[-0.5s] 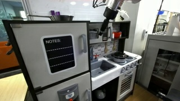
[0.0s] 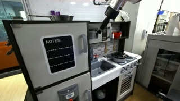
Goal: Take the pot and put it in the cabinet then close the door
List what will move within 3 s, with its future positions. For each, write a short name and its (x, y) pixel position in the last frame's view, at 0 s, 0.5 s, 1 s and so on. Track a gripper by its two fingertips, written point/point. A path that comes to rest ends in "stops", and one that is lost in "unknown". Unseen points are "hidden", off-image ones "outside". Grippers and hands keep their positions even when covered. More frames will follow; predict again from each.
gripper: (101, 29)/(99, 33) (100, 29)/(98, 32) (100, 29)/(98, 33) (104, 36)/(102, 41) (113, 35)/(114, 40) (123, 30)/(127, 35) (129, 31)/(133, 35)

